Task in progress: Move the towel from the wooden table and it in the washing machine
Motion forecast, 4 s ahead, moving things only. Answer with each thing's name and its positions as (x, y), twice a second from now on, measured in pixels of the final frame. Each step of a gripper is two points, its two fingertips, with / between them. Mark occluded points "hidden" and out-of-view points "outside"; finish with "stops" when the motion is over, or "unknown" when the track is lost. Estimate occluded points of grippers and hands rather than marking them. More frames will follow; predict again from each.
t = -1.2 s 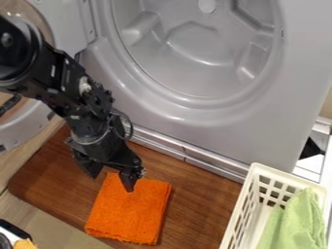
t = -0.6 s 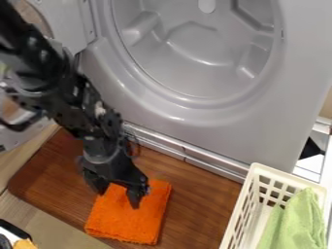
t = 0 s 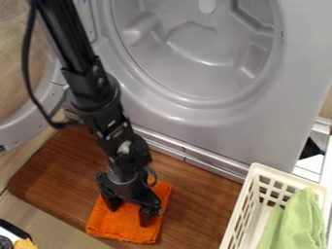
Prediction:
orange towel: (130, 209) (136, 210) (138, 188) (154, 137) (181, 96) (202, 70) (203, 74) stops
black robot gripper: (114, 211)/(144, 226) (123, 212)/(142, 222) (129, 191)/(138, 196) (147, 141)/(152, 144) (170, 99)/(178, 103) (187, 71)/(200, 77) (184, 76)/(210, 82) (178, 66)/(212, 75) (149, 77)/(184, 87)

